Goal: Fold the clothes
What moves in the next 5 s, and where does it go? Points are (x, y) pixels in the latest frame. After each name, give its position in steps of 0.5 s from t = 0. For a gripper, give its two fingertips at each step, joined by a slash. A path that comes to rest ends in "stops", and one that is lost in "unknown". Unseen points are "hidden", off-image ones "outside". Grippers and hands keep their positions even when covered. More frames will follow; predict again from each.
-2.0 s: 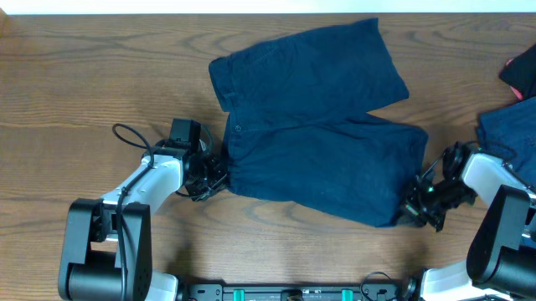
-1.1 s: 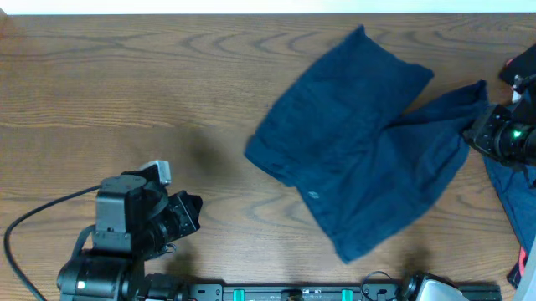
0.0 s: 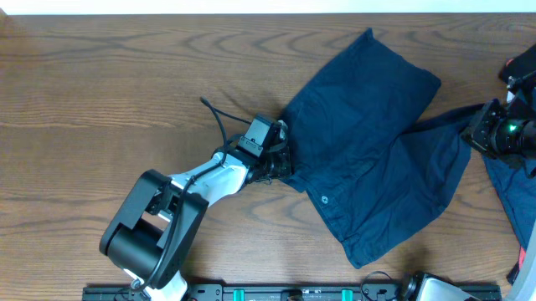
navy blue shorts: (372, 150) (342, 130) (337, 127) (337, 127) (335, 127) (335, 127) (335, 127) (335, 127) (333, 127) (330, 127) (327, 125)
robot's left gripper: (293, 163)/(294, 163) (236, 119)/(236, 118) (238, 120)/(246, 115) (262, 178)/(272, 174) (279, 225)/(300, 210) (290, 237)/(306, 207) (296, 240)/(306, 216) (303, 242)/(313, 221) (307, 230)/(307, 230) (274, 230)/(275, 229) (240, 193)/(241, 193)
robot's right gripper: (461, 130)/(461, 130) (454, 127)/(454, 127) (438, 121)/(438, 121) (438, 121)/(438, 121) (438, 121)/(438, 121) (438, 120)/(438, 120) (438, 120)/(438, 120) (438, 120)/(438, 120) (438, 119)/(438, 119) (436, 118)/(436, 118) (429, 102)/(429, 102)

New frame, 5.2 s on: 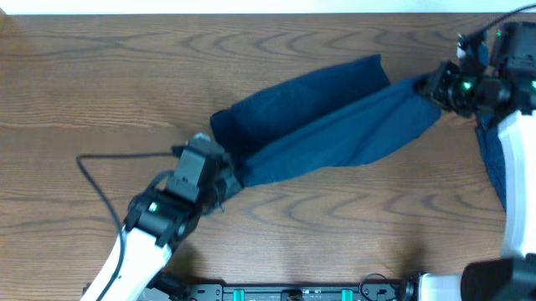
navy blue shorts: (327, 124) (319, 112) (306, 102) (303, 99) (301, 99) (298, 100) (300, 104) (304, 111) (305, 114) (302, 117) (298, 122)
robot's left gripper: (233, 168)/(234, 167) (211, 119)/(212, 119) (202, 96)/(205, 95) (165, 117)/(192, 105) (170, 127)/(197, 115) (177, 121)/(194, 114) (178, 121)/(194, 114) (174, 123)/(199, 113) (184, 119)/(211, 112) (208, 120)/(223, 117) (216, 121)/(218, 121)
robot's right gripper: (415, 81)/(415, 81) (379, 47)/(379, 47) (368, 54)/(369, 55) (363, 68)/(378, 77) (373, 93)/(393, 101) (376, 111)/(381, 112) (391, 114)/(391, 114) (397, 153)/(402, 155) (400, 135)/(412, 141) (385, 84)/(399, 88) (384, 89)/(384, 89)

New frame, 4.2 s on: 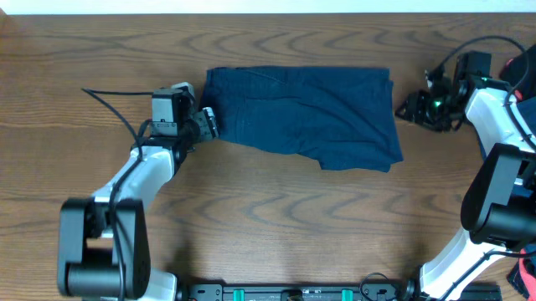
navy blue shorts: (305, 114) (301, 119) (296, 124) (293, 129) (293, 129) (293, 130) (290, 130) (288, 131) (296, 134) (293, 135) (290, 133)
robot's left gripper: (192, 120)/(216, 115) (213, 119)/(220, 118) (211, 128)/(212, 128) (180, 121)/(200, 116) (178, 119)/(200, 113) (193, 137)/(197, 136) (193, 131)/(194, 131) (192, 130)/(193, 130) (195, 132)/(196, 131) (185, 127)/(198, 124) (244, 133)/(245, 133)
robot's right gripper: (396, 109)/(412, 115) (380, 85)/(389, 87) (396, 91)/(396, 91) (403, 104)/(415, 110) (379, 118)/(393, 123) (385, 138)/(385, 138) (383, 153)/(397, 159) (372, 180)/(372, 180) (395, 180)/(400, 183) (395, 160)/(402, 165) (343, 110)/(344, 110)

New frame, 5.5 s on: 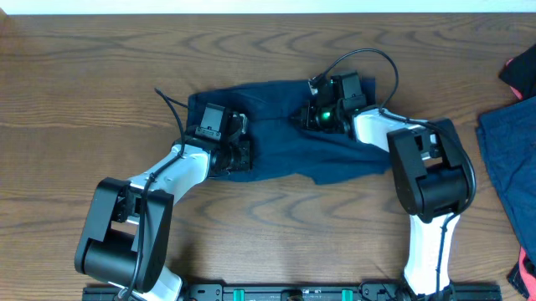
navy blue shorts: (286, 131) (293, 130) (288, 131) (282, 132) (287, 127) (291, 126) (291, 126) (301, 144) (294, 147) stops
robot's left gripper: (249, 158)/(250, 158) (246, 163)/(247, 163) (238, 152)/(238, 152) (224, 152)/(225, 152) (226, 160)/(227, 159) (226, 161)/(227, 161) (235, 125)/(236, 124) (239, 136)/(239, 135) (218, 138)/(219, 138) (190, 139)/(205, 134) (166, 152)/(195, 138)
robot's right gripper: (291, 117)/(291, 117) (355, 78)/(355, 78) (277, 115)/(277, 115) (239, 144)/(239, 144) (286, 100)/(286, 100) (343, 86)/(343, 86) (315, 146)/(315, 146) (359, 186)/(360, 186) (393, 179)/(393, 179) (340, 137)/(340, 137) (299, 152)/(299, 152)

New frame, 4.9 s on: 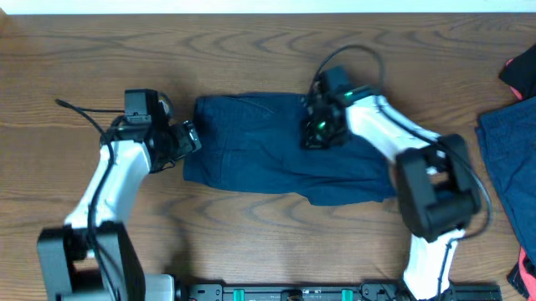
navy blue shorts: (291, 147) (290, 149) (288, 150) (281, 146) (274, 141) (269, 138) (258, 142) (240, 149) (247, 155) (253, 161) (271, 164)
robot's left gripper: (169, 152)/(198, 139) (177, 146)/(203, 134) (204, 145)/(219, 140) (207, 156)/(207, 156) (192, 120)/(193, 120) (231, 129)/(232, 129) (207, 129)/(208, 129) (192, 108)/(193, 108) (215, 117)/(216, 117) (228, 127)/(229, 127) (261, 139)/(262, 139)
robot's right gripper: (302, 148)/(302, 148) (300, 157)/(300, 157) (300, 158)/(300, 158) (303, 164)/(303, 164) (334, 126)/(334, 126) (351, 125)/(351, 125) (329, 148)/(329, 148) (279, 186)/(279, 186) (270, 200)/(270, 200) (297, 158)/(297, 158) (323, 139)/(323, 139)

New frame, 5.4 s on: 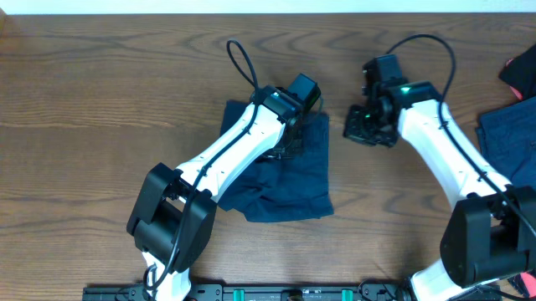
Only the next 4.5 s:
navy blue shorts: (276, 165) (276, 165) (276, 166) (276, 166) (296, 171) (319, 172) (338, 165) (347, 161) (350, 160) (353, 159)
robot's left gripper: (274, 150)/(282, 150) (280, 153)/(293, 153) (263, 138)/(279, 140) (216, 135)/(233, 134) (223, 146)/(240, 145) (241, 149)/(261, 146) (274, 143)/(283, 144) (279, 140)/(289, 141) (301, 135)/(307, 137) (302, 149)/(304, 150)
robot's right gripper: (355, 137)/(355, 137) (374, 135)/(374, 135) (359, 129)/(362, 129) (292, 157)/(303, 154) (320, 181)/(320, 181) (348, 173)/(348, 173) (358, 168)/(358, 168) (385, 143)/(391, 146) (370, 159)/(370, 159) (394, 178)/(394, 178)

